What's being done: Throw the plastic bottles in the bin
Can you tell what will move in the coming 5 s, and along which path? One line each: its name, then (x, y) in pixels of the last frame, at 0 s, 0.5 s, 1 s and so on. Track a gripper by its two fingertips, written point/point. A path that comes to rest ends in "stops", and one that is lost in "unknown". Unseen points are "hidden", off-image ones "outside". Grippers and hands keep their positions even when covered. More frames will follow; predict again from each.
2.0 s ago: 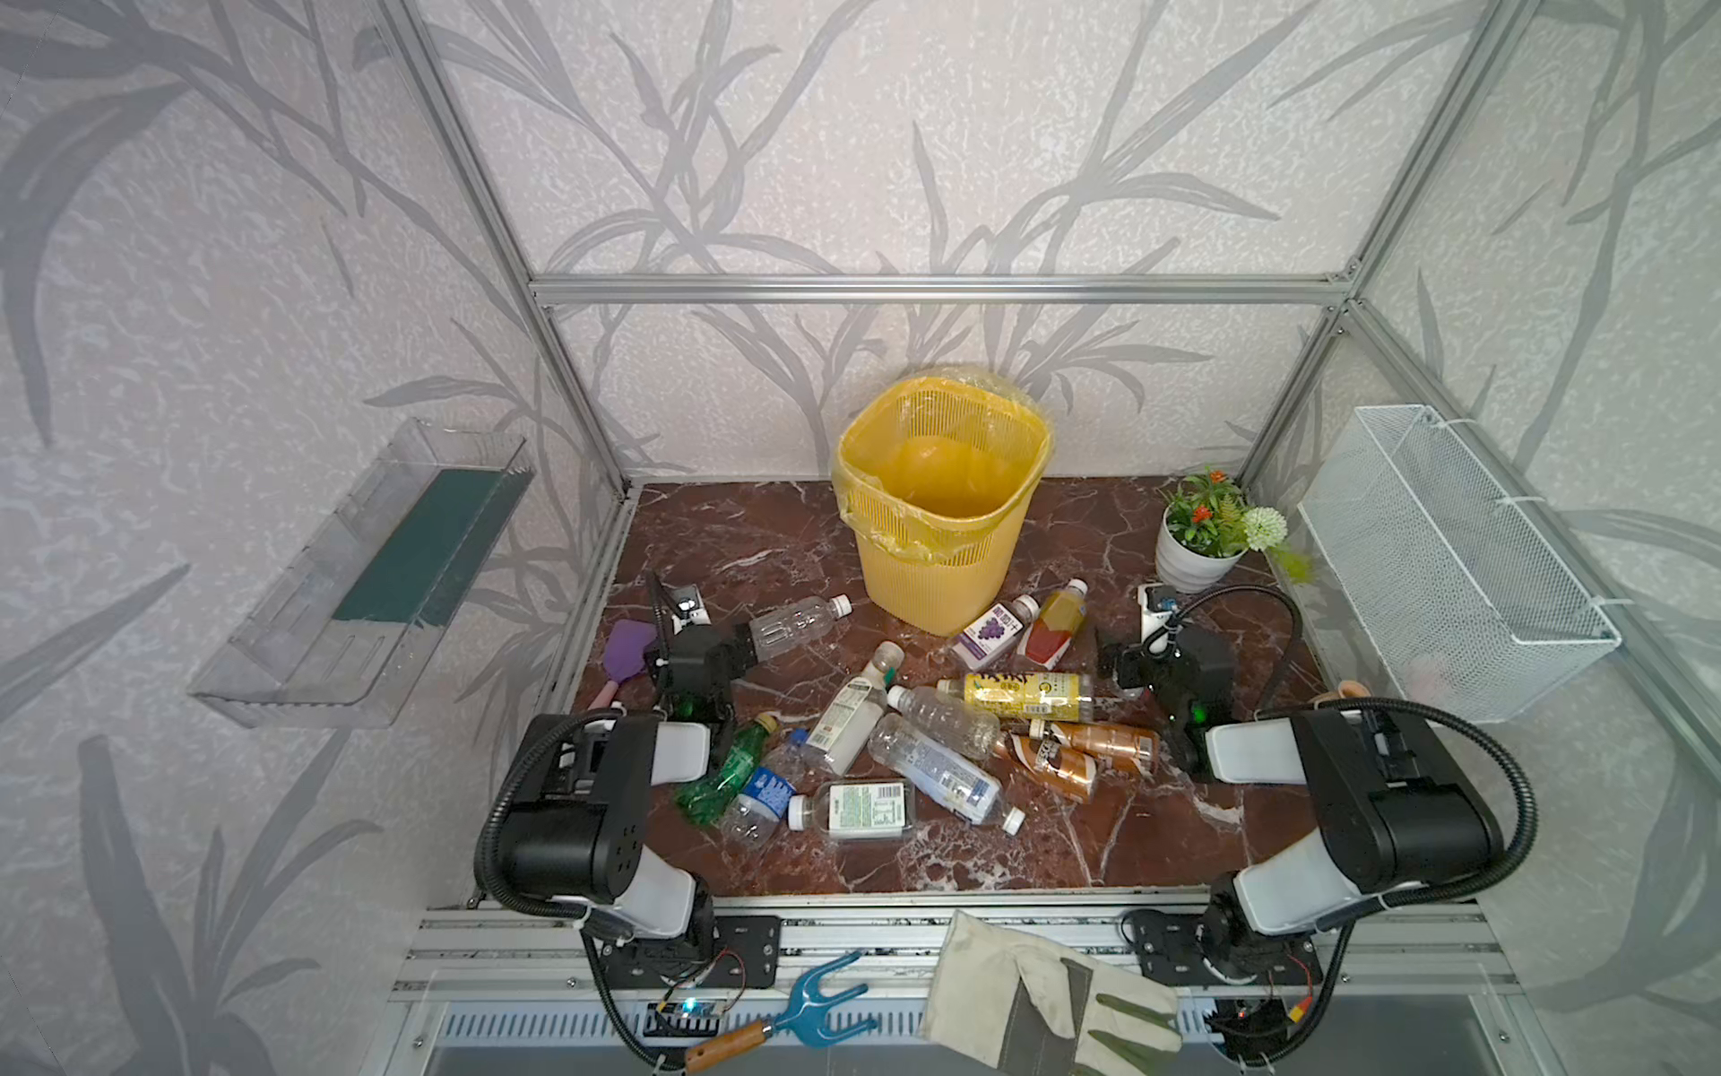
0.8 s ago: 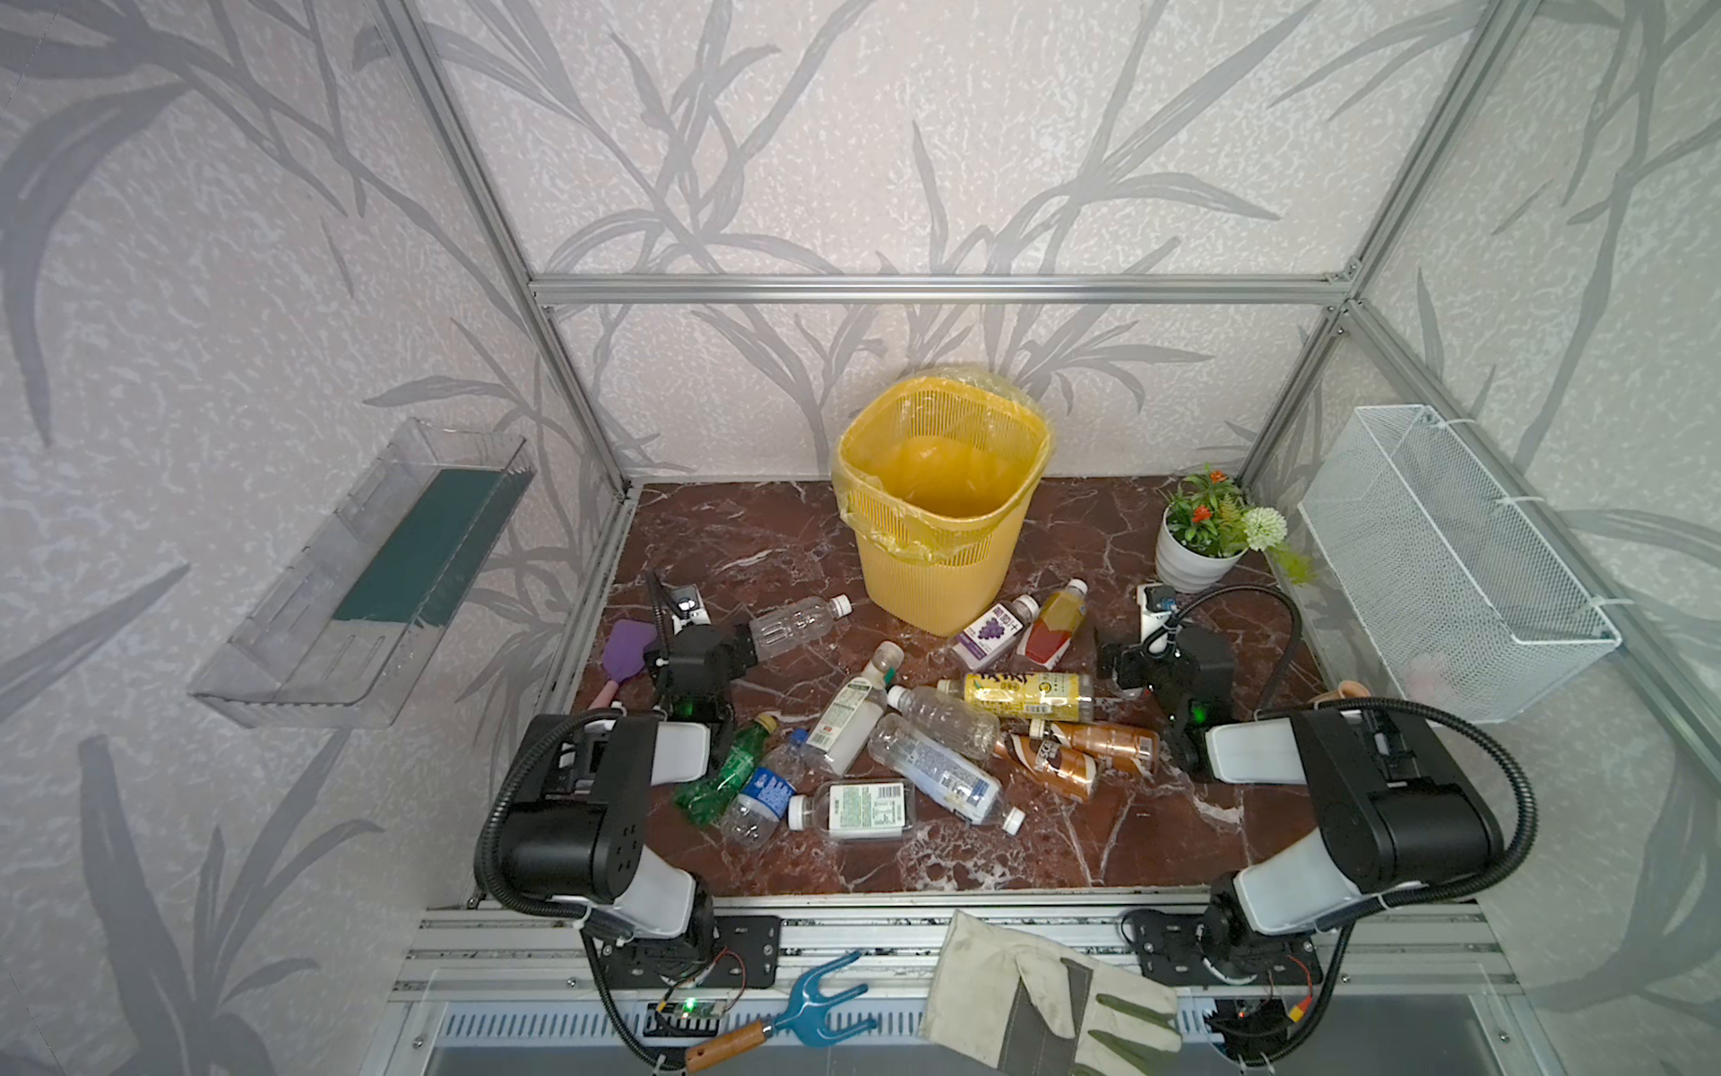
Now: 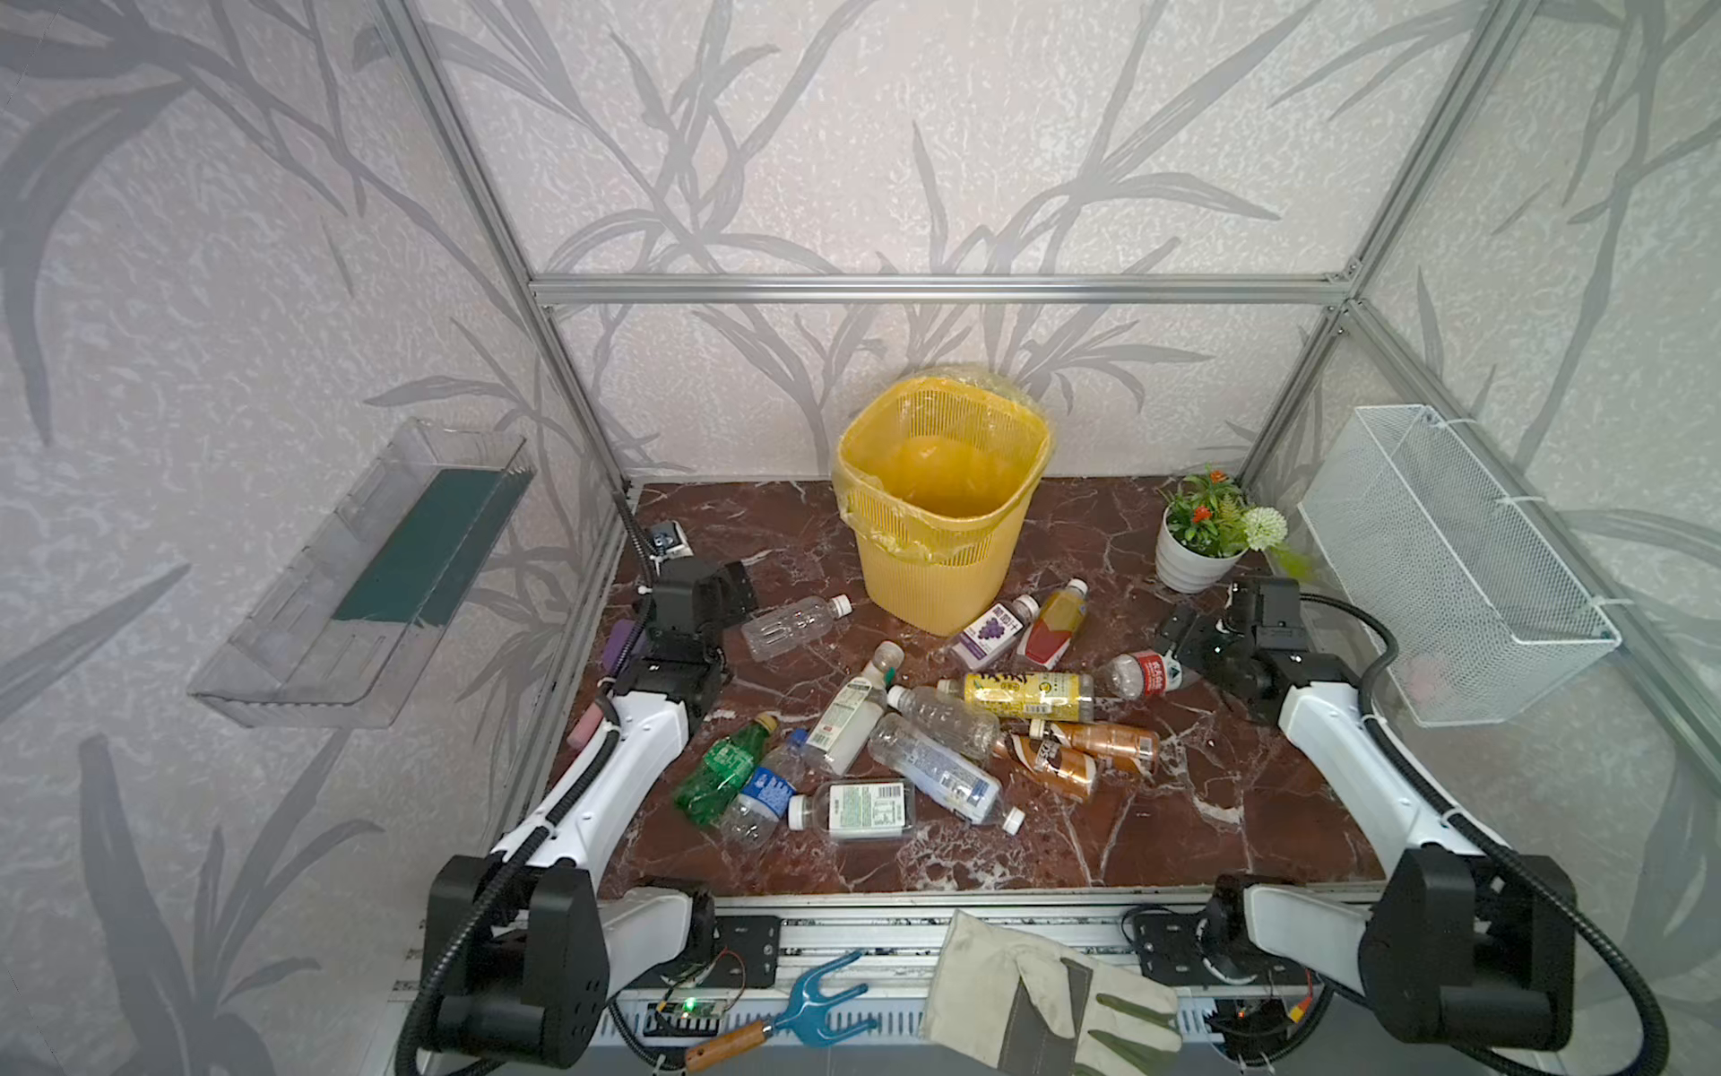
clear bottle with red cap: (1145, 672) (1143, 683) (1160, 660) (1174, 610) (1146, 533) (992, 398) hidden hidden hidden hidden hidden
robot's left gripper: (663, 587)/(727, 564) (668, 598)/(731, 575) (668, 598)/(732, 575) (669, 603)/(731, 577) (665, 624)/(724, 592) (662, 631)/(723, 595) (668, 636)/(730, 604) (692, 624)/(755, 603) (753, 607)/(803, 620) (769, 613)/(811, 636) (765, 630)/(797, 642)
robot's right gripper: (1157, 628)/(1218, 663) (1136, 658)/(1188, 699) (1136, 670)/(1170, 695) (1145, 616)/(1181, 635) (1125, 536)/(1157, 550) (981, 399)/(1021, 412) (1073, 445)/(1123, 456) (1123, 608)/(1170, 639) (1131, 610)/(1174, 642) stops

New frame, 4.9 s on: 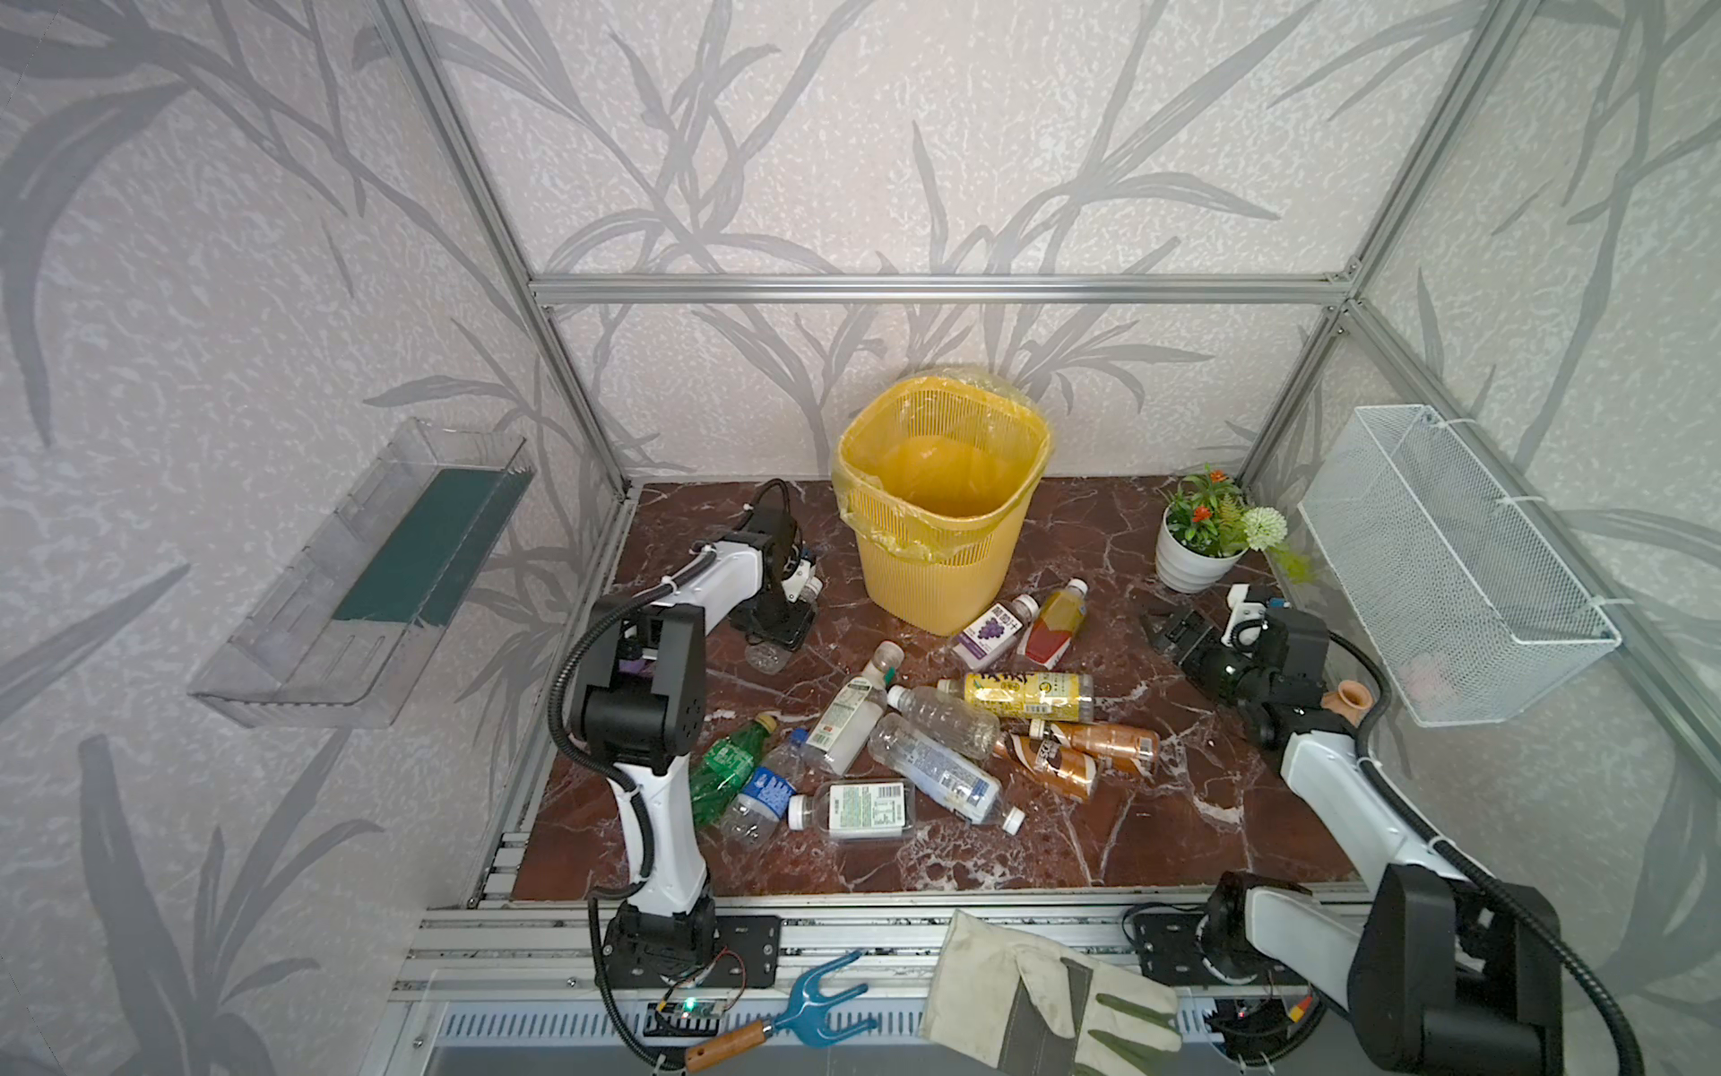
clear unlabelled bottle: (780, 624) (772, 570) (765, 489) (941, 366) (957, 480) hidden hidden hidden hidden hidden hidden
red and gold bottle: (1054, 627) (1054, 627) (1054, 627) (1054, 627) (1054, 627) (1054, 627) (1054, 627) (1053, 627) (1052, 627) (1066, 625) (1102, 594)
robot's left gripper: (765, 631)/(800, 645) (763, 584)/(797, 586) (752, 505)/(787, 497) (912, 378)/(967, 381) (851, 425)/(922, 428) (729, 488)/(808, 475) (637, 634)/(696, 585) (641, 667)/(696, 616) stops
robot's right gripper: (1143, 613)/(1180, 651) (1140, 614)/(1175, 651) (1140, 612)/(1174, 650) (1138, 613)/(1170, 649) (1142, 617)/(1177, 652) (1136, 623)/(1173, 654) (1091, 624)/(1138, 639) (1056, 618)/(1105, 638) (1031, 619)/(1082, 644) (1042, 622)/(1081, 642) (1075, 583)/(1108, 602)

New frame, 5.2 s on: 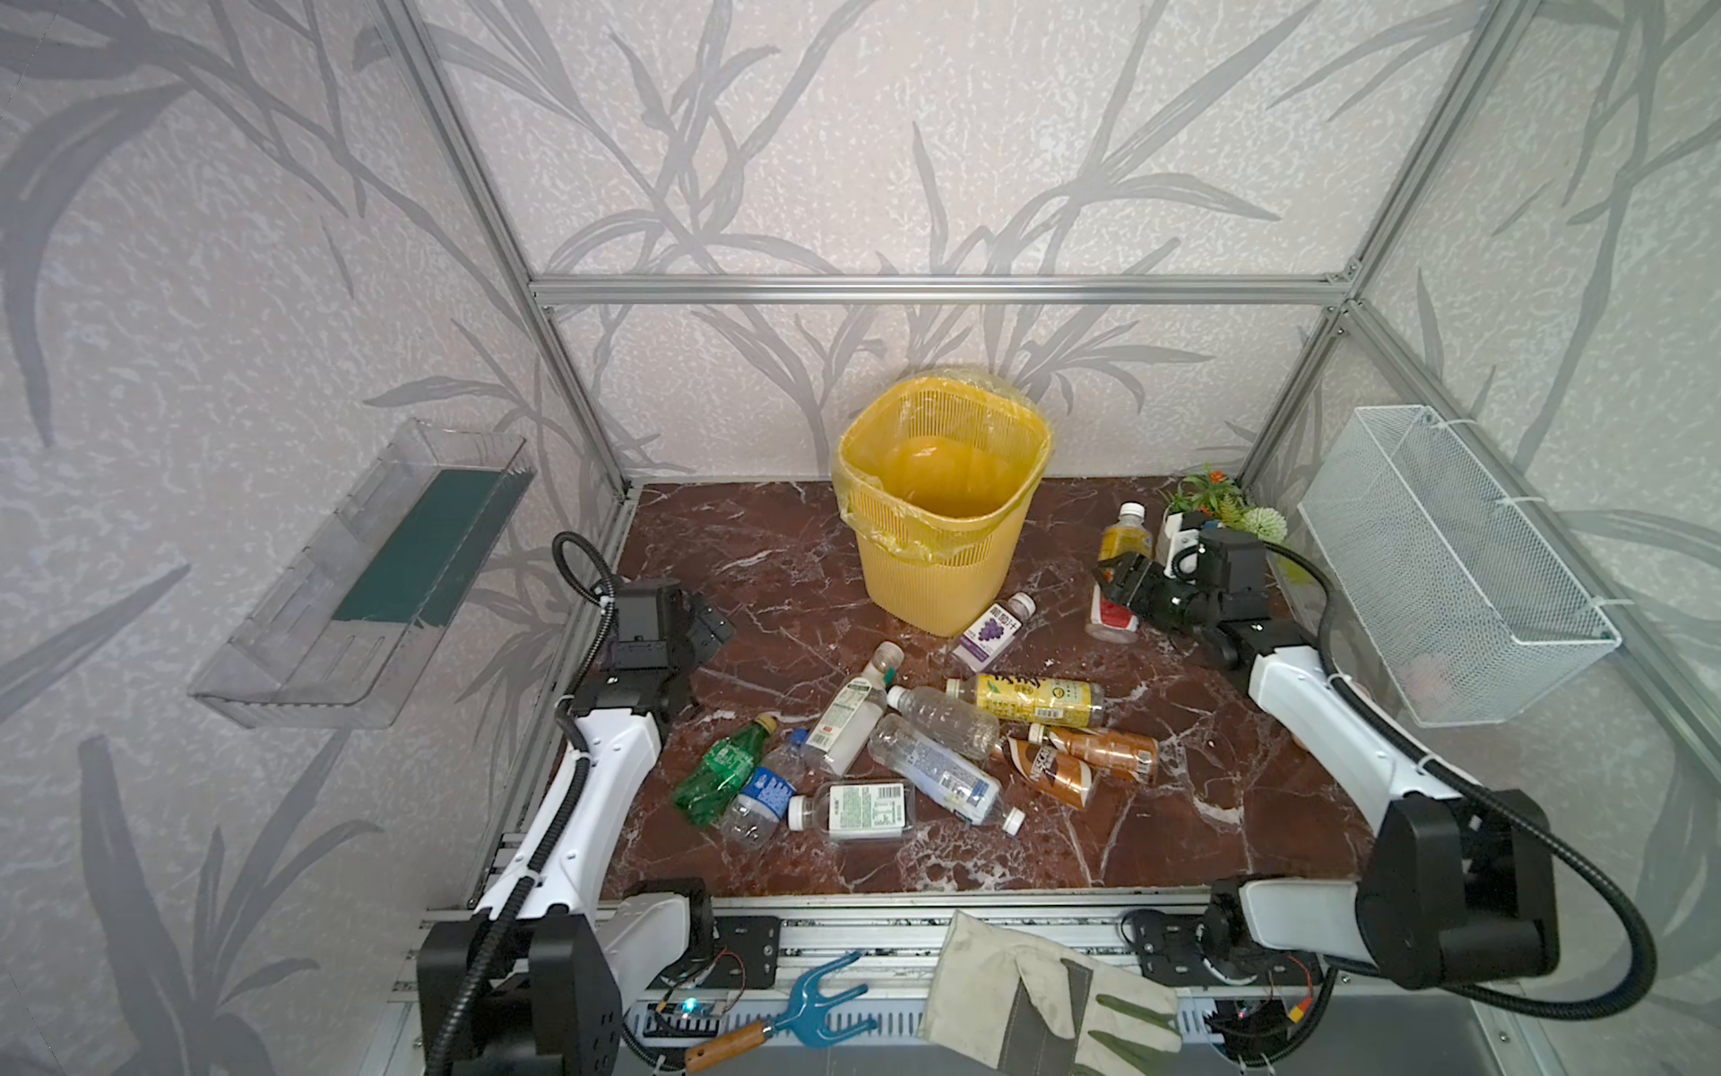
red and gold bottle: (1121, 576) (1110, 500) (1026, 434) (934, 479) stops
white-label bottle with green neck: (852, 713) (852, 713) (852, 713) (852, 713) (852, 713) (852, 713) (852, 713) (852, 713) (851, 711) (847, 702) (805, 644)
robot's left gripper: (653, 659)/(708, 611) (663, 657)/(717, 611) (666, 648)/(721, 607) (666, 651)/(723, 611) (676, 647)/(735, 611) (775, 672)/(837, 666) (809, 712)/(866, 716) (812, 728)/(867, 734) (825, 720)/(875, 727) (831, 710)/(870, 714) (794, 669)/(835, 666)
robot's right gripper: (1094, 567)/(1128, 588) (1109, 521)/(1131, 545) (996, 376)/(1020, 403) (1075, 394)/(1105, 420) (1113, 574)/(1145, 605) (1114, 596)/(1141, 631) stops

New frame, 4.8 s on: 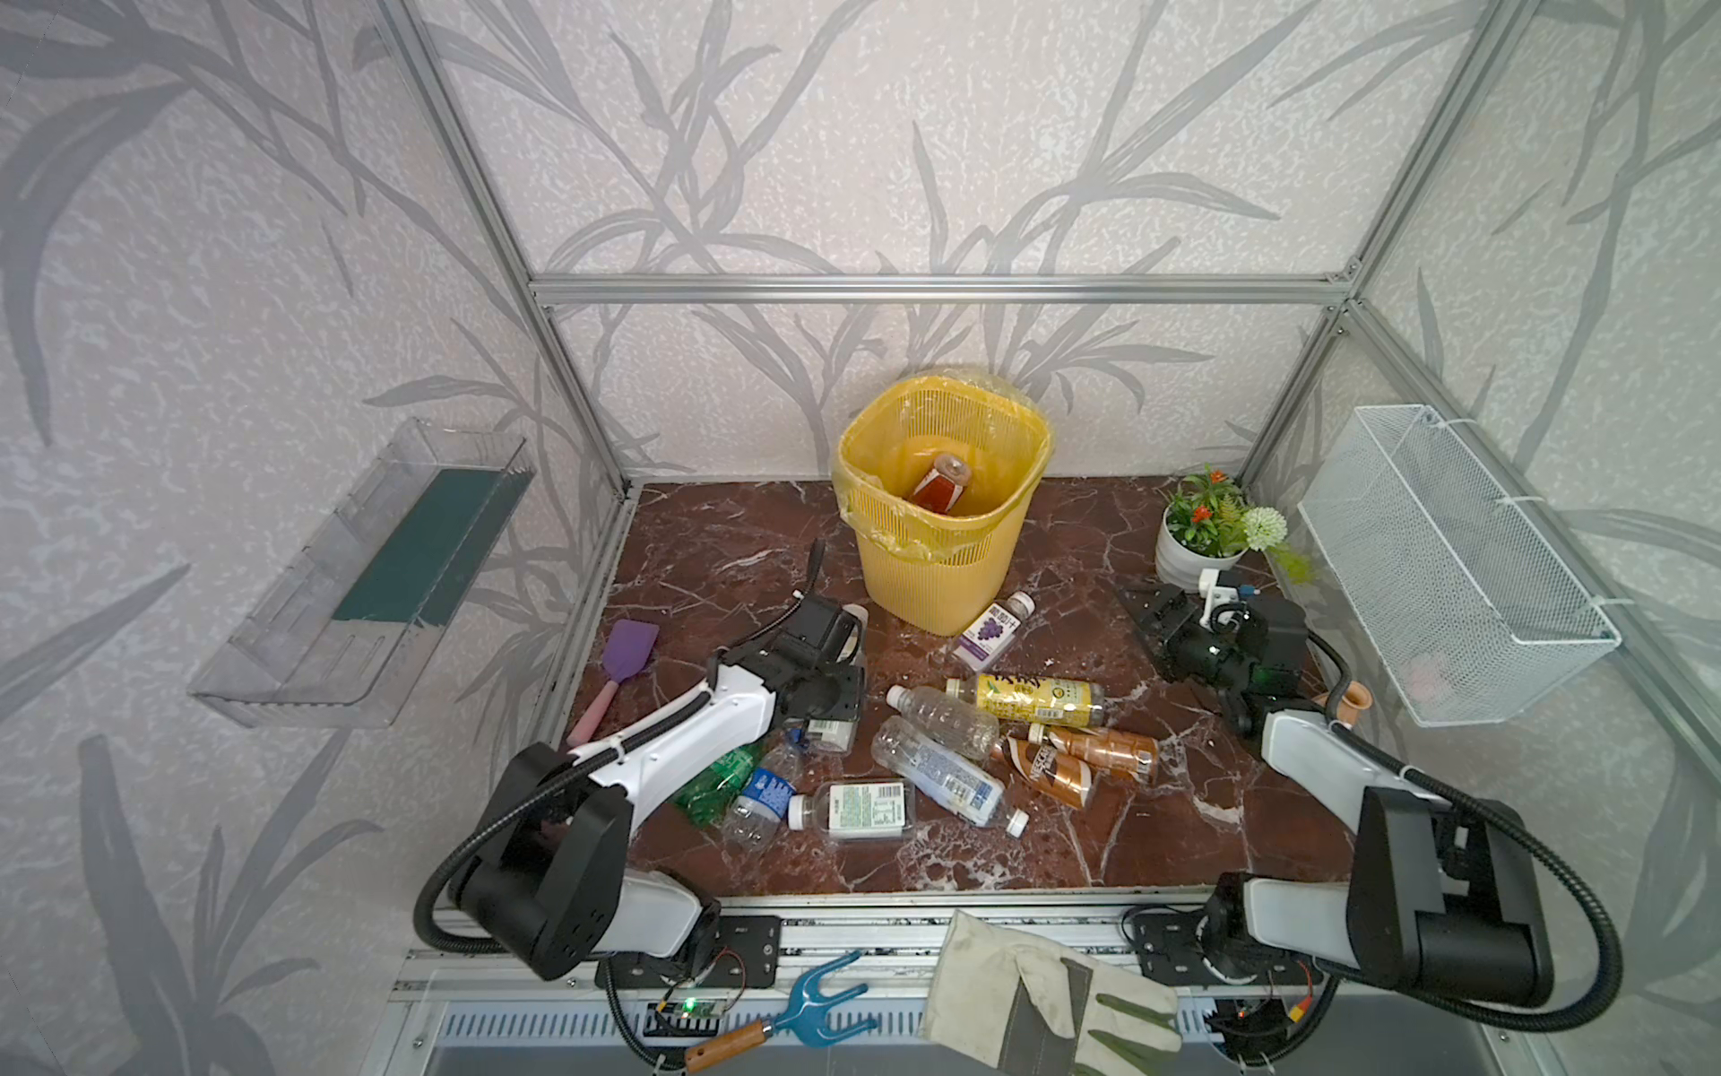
white-label bottle with green neck: (836, 683) (769, 600) (834, 401) (995, 490) (990, 511) stops
robot's left gripper: (822, 695)/(860, 696) (753, 624)/(798, 611) (831, 424)/(866, 415) (824, 460)/(895, 452) (695, 535)/(771, 509) (659, 654)/(719, 607) (667, 678)/(722, 628) (680, 682)/(736, 636) stops
robot's right gripper: (1117, 589)/(1134, 628) (1117, 586)/(1132, 624) (1117, 583)/(1132, 621) (1130, 590)/(1147, 627) (1128, 595)/(1146, 632) (1094, 601)/(1127, 623) (1048, 625)/(1093, 637) (1015, 638)/(1062, 637) (1038, 698)/(1068, 655) (1030, 722)/(1051, 678) (1029, 723)/(1046, 683)

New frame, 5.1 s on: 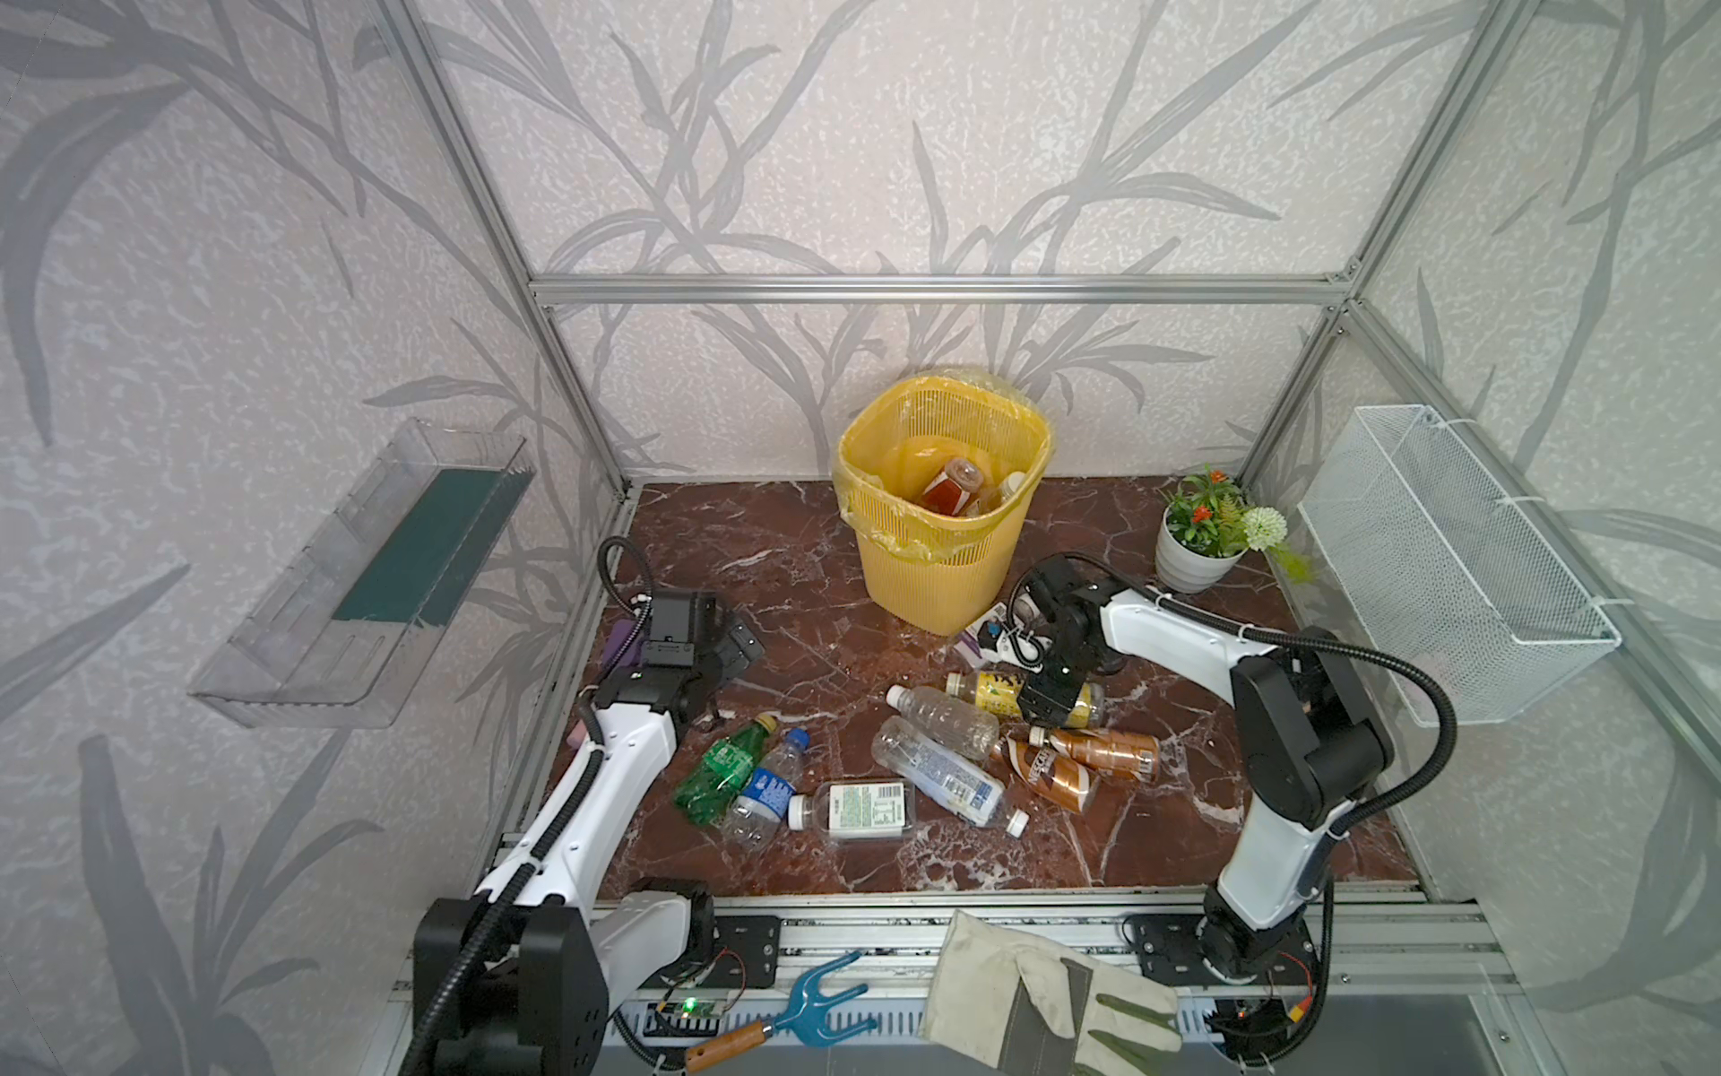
yellow-label bottle: (1033, 699) (1035, 694) (1043, 646) (1107, 595) (1070, 487) (991, 405) (912, 487) stops
robot's left gripper: (685, 681)/(741, 635) (682, 683)/(738, 637) (680, 684)/(736, 637) (680, 684)/(736, 638) (682, 686)/(738, 639) (687, 684)/(743, 640) (679, 689)/(736, 643) (674, 756)/(715, 690) (702, 782)/(754, 727) (788, 711)/(857, 698) (846, 742)/(901, 780)
robot's right gripper: (1028, 721)/(1045, 682) (1029, 715)/(1042, 681) (1039, 671)/(1056, 636) (1089, 614)/(1115, 597) (1120, 532)/(1130, 544) (1029, 360)/(1044, 388) (1118, 385)/(1152, 409) (1126, 573)/(1171, 596) (1141, 583)/(1183, 610) stops

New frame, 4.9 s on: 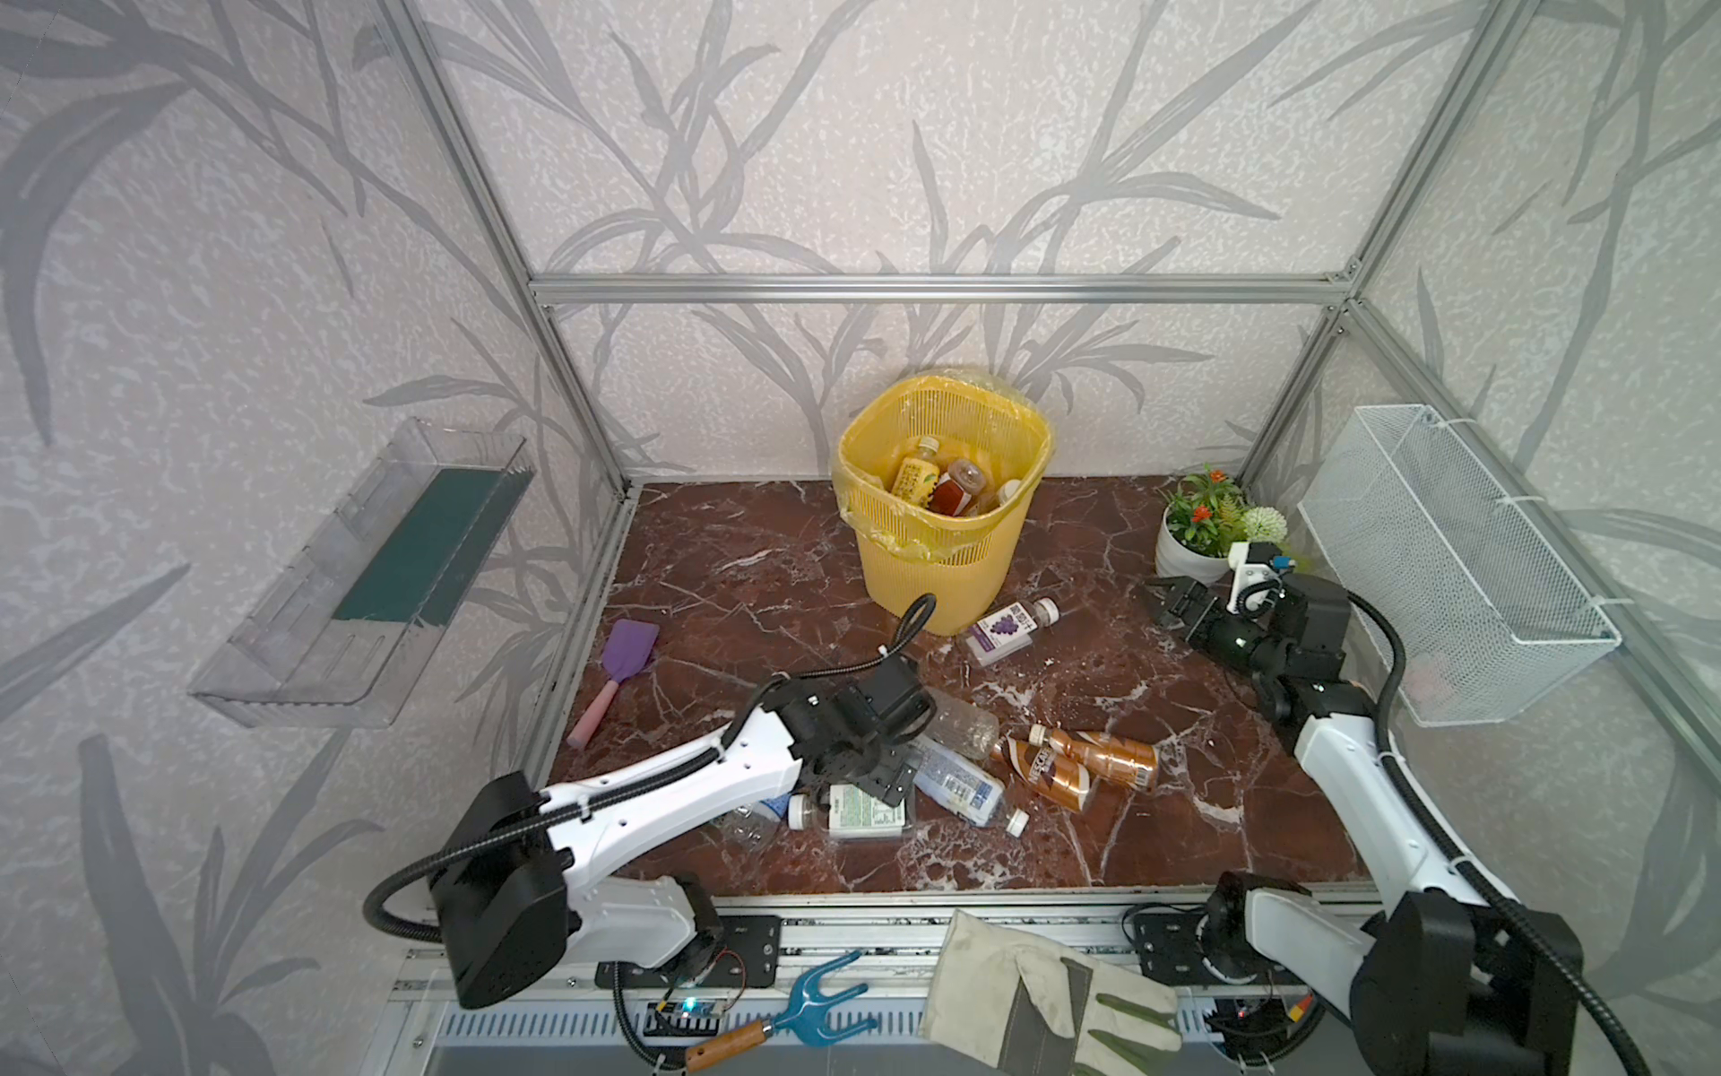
square bottle with pale green label: (858, 810) (858, 810) (858, 810) (858, 810) (858, 810) (860, 814) (865, 792) (837, 668) (874, 468) (883, 464) (895, 492)
robot's left gripper: (845, 737)/(902, 774) (874, 777)/(916, 826) (866, 767)/(894, 828) (853, 778)/(865, 841) (870, 790)/(879, 848) (871, 795)/(879, 843) (882, 765)/(894, 812) (835, 643)/(874, 680) (856, 451)/(909, 473) (864, 351)/(943, 368) (836, 379)/(921, 400)

